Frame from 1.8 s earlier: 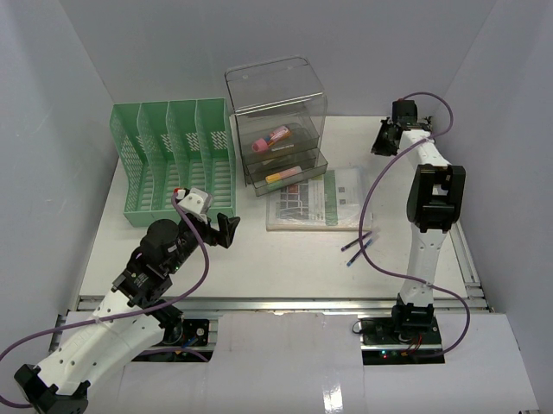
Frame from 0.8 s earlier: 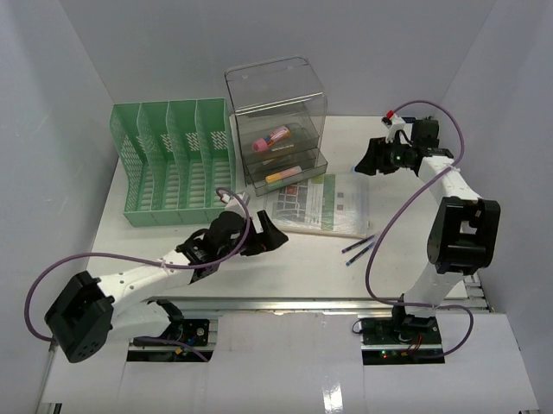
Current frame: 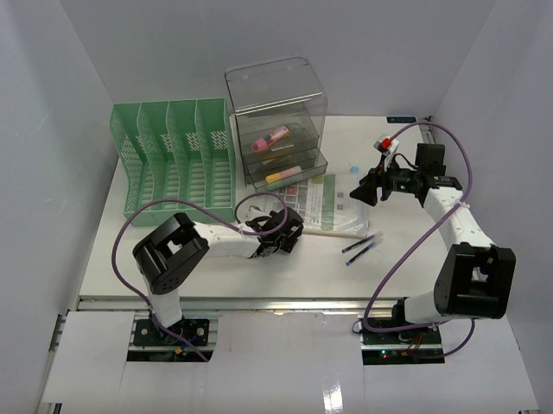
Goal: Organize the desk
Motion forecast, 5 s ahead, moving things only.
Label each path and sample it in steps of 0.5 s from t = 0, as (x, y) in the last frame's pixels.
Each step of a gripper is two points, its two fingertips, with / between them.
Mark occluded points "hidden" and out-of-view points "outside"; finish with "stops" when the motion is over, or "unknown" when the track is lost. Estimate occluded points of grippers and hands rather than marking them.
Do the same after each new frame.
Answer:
booklet in clear document pouch: (314, 204) (314, 204) (312, 206) (310, 210) (310, 210) (309, 211) (308, 213) (308, 217) (298, 222) (275, 223) (251, 225)
robot's left gripper: (295, 239)/(301, 227) (298, 232)/(300, 227) (298, 230)/(298, 230) (295, 231)/(295, 231) (298, 229)/(298, 229) (297, 228)/(297, 228) (293, 241)/(300, 220) (299, 229)/(300, 226) (290, 234)/(290, 234) (282, 232)/(282, 232) (267, 231)/(267, 231)
robot's right gripper: (350, 193)/(359, 182) (350, 194)/(358, 183) (351, 197)/(359, 185) (338, 242)/(339, 216) (322, 248)/(322, 220) (318, 235)/(319, 226) (318, 227)/(318, 227) (318, 230)/(318, 230) (318, 245)/(321, 218) (338, 214)/(350, 189) (346, 201)/(361, 180)

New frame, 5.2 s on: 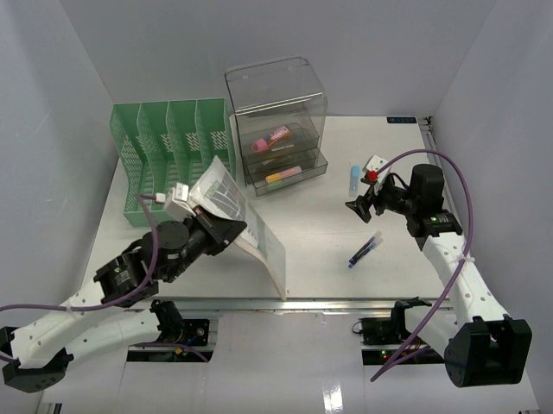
booklet in clear document pouch: (244, 226) (215, 164) (239, 125) (210, 105) (198, 97) (210, 118) (210, 145) (207, 136) (207, 141) (207, 150) (206, 152)
robot's left gripper: (245, 223)/(245, 223) (216, 182)/(216, 182) (207, 148)/(207, 148) (186, 132)/(186, 132) (189, 129)/(189, 129) (194, 135)/(194, 135) (209, 161)/(209, 161) (203, 149)/(203, 149) (207, 164)/(207, 164) (191, 165)/(219, 170) (171, 185)/(202, 195)
robot's right gripper: (345, 202)/(360, 180) (344, 203)/(359, 181) (344, 203)/(358, 181) (344, 203)/(359, 181) (344, 203)/(358, 181) (345, 202)/(360, 180) (346, 202)/(360, 180) (345, 203)/(359, 181) (345, 204)/(359, 182) (346, 202)/(364, 185) (349, 175)/(371, 174)

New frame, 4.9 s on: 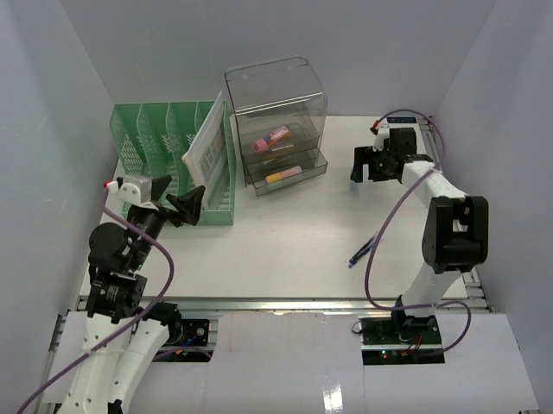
light blue highlighter: (354, 181) (355, 181) (360, 180) (322, 162) hidden hidden (265, 166) (267, 169) (265, 160) (262, 152) (262, 151)
upper smoky plastic drawer: (286, 169) (286, 169) (286, 169) (286, 169) (286, 169) (286, 169) (286, 169) (286, 169) (282, 159) (279, 149) (279, 148)
robot's left gripper: (172, 175)/(203, 185) (166, 208)/(196, 215) (165, 208)/(196, 215) (167, 208)/(197, 216) (168, 209)/(198, 216) (170, 209)/(200, 217) (170, 209)/(200, 217) (170, 209)/(200, 217) (171, 209)/(201, 218) (175, 209)/(204, 220) (216, 210)/(234, 218)
robot's right gripper: (351, 178)/(374, 176) (347, 179)/(364, 179) (357, 181)/(363, 181) (313, 168)/(316, 161) (279, 181)/(278, 174) (278, 173)/(277, 161) (275, 175)/(274, 171) (288, 205)/(288, 205) (279, 172)/(279, 171) (277, 169)/(276, 165) (304, 174)/(306, 168)

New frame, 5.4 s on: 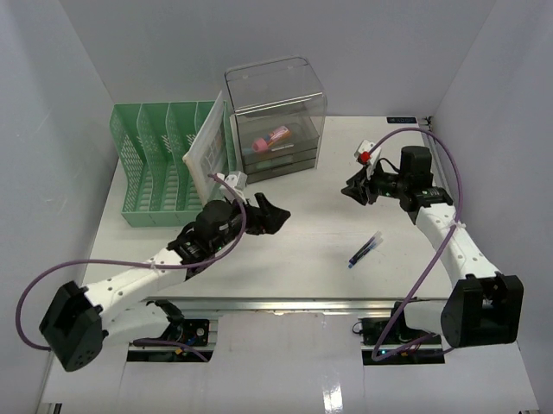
lower smoky plastic drawer: (279, 160) (279, 160) (279, 160) (279, 160) (279, 160) (279, 160) (280, 162) (283, 171) (287, 179) stops
robot's left gripper: (266, 210)/(287, 212) (275, 197)/(285, 190) (284, 189)/(290, 181) (282, 171)/(287, 164) (278, 180)/(285, 171) (274, 173)/(279, 166) (277, 169)/(278, 167) (287, 184)/(287, 183) (286, 195)/(296, 181) (288, 205)/(302, 197) (263, 193)/(285, 203)
robot's right gripper: (341, 190)/(345, 182) (353, 191)/(360, 182) (358, 189)/(365, 180) (362, 189)/(369, 179) (364, 189)/(370, 180) (364, 189)/(370, 180) (365, 189)/(371, 180) (364, 193)/(370, 184) (359, 205)/(368, 186) (362, 243)/(357, 217) (372, 240)/(366, 228)

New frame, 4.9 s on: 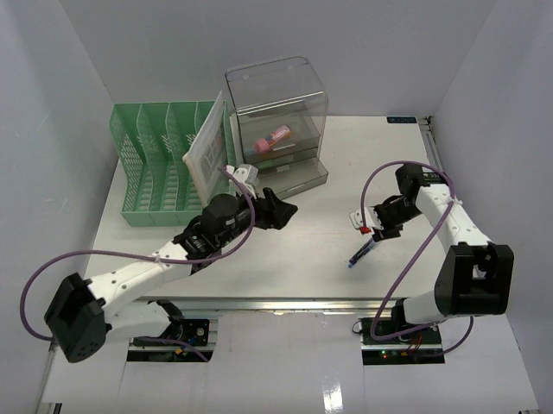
robot's left gripper: (276, 203)/(296, 207) (219, 207)/(245, 222) (194, 208)/(224, 221) (194, 209)/(225, 222) (195, 209)/(225, 222) (195, 209)/(225, 222) (195, 209)/(225, 222) (194, 209)/(225, 222) stops
robot's right gripper: (373, 239)/(367, 226) (365, 238)/(361, 232) (363, 246)/(359, 240) (363, 248)/(359, 242) (364, 248)/(360, 243) (363, 249)/(359, 244) (361, 246)/(358, 242) (350, 230)/(349, 228) (313, 191)/(312, 189) (288, 180)/(287, 167) (336, 221)/(325, 204)

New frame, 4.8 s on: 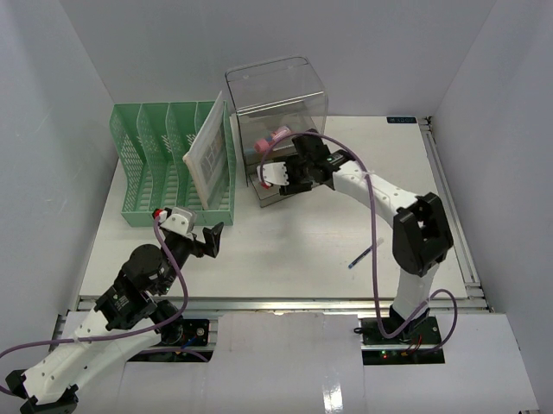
blue pen: (365, 254) (365, 254) (365, 254) (365, 253) (339, 219) hidden hidden (291, 182) hidden hidden hidden
lower smoky plastic drawer: (287, 179) (287, 179) (287, 179) (287, 179) (287, 179) (287, 179) (287, 179) (287, 179) (286, 176) (280, 160) (278, 157)
robot's left gripper: (192, 209)/(222, 221) (190, 209)/(221, 221) (190, 209)/(221, 221) (194, 210)/(224, 225) (206, 213)/(233, 231) (211, 215)/(237, 233) (228, 222)/(250, 241) (273, 224)/(281, 235) (291, 197)/(297, 206) (278, 169)/(290, 187) (284, 186)/(299, 205)
robot's right gripper: (293, 185)/(290, 167) (357, 259)/(342, 243) (363, 265)/(354, 255) (363, 258)/(361, 255) (345, 238)/(344, 237) (287, 183)/(287, 181) (290, 182)/(290, 169) (346, 187)/(347, 186) (355, 200)/(355, 199) (354, 200)/(355, 199) (354, 206)/(359, 195)

